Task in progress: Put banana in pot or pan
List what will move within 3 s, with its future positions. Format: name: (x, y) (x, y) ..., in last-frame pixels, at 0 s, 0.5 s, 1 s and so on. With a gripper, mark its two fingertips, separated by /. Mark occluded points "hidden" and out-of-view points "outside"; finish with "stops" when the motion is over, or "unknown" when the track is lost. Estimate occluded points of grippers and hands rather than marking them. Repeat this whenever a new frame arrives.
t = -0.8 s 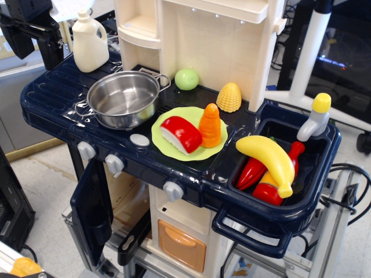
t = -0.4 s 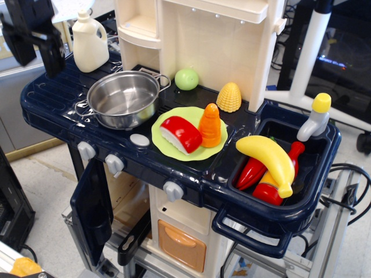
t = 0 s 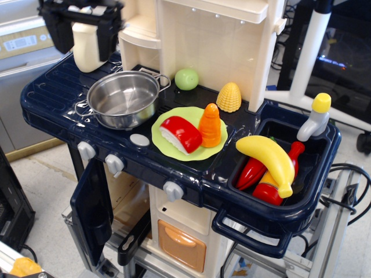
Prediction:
yellow toy banana: (271, 160) (271, 160) (271, 160) (271, 160) (267, 155) (248, 125) (230, 94)
red sauce bottle: (278, 175) (278, 175) (278, 175) (278, 175) (294, 177) stops
black robot gripper: (64, 52)/(106, 60) (161, 81)/(205, 86) (258, 111)/(305, 112) (264, 149)/(302, 144) (253, 171)/(281, 161) (231, 142)/(261, 132) (210, 112)/(241, 103)

